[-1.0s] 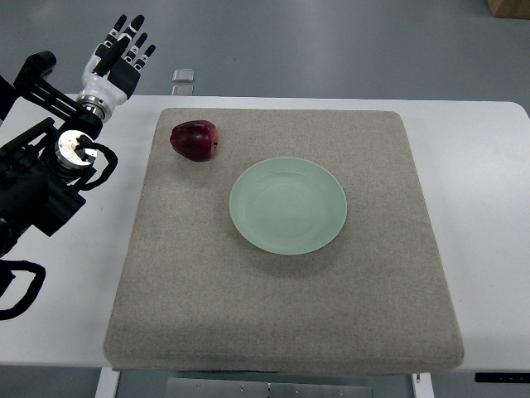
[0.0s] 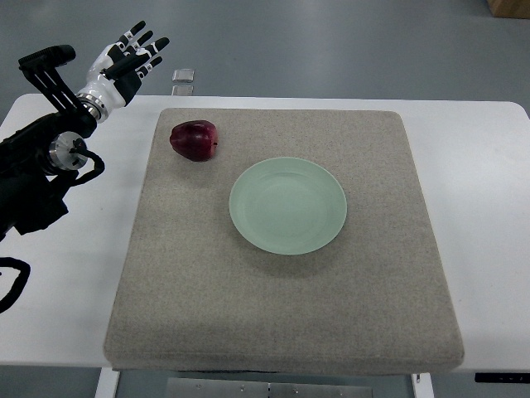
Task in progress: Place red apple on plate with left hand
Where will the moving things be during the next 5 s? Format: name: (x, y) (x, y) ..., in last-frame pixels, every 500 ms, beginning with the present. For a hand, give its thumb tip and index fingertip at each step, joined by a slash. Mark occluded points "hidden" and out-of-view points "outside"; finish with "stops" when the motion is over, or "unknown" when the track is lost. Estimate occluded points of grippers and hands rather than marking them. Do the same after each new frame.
red apple: (195, 140) (195, 140) (195, 140) (195, 140) (195, 140) (194, 142) (193, 145) (204, 145) (238, 140) (264, 156) (274, 171)
black and white robot hand: (166, 41)/(142, 23) (173, 76)/(167, 46) (180, 112)/(192, 69) (187, 148)/(217, 92) (192, 154)/(221, 107) (193, 161)/(221, 121) (193, 168)/(218, 132) (207, 168)/(230, 134) (238, 165)/(266, 130) (263, 180)/(294, 145) (272, 195)/(304, 162)

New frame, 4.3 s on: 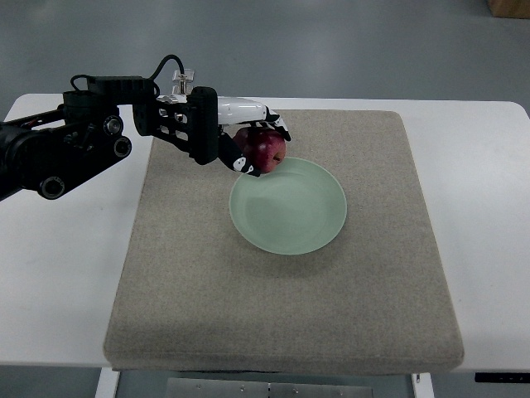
red apple: (260, 150) (271, 165) (281, 181) (290, 193) stops
black and white robot hand: (259, 174)/(290, 139) (269, 190)/(300, 156) (279, 205)/(311, 172) (284, 215)/(317, 181) (268, 199)/(302, 154) (252, 175)/(283, 121) (242, 117)/(245, 61) (226, 66)/(205, 22) (202, 33)/(173, 14) (186, 20)/(164, 10) (180, 21)/(162, 13)

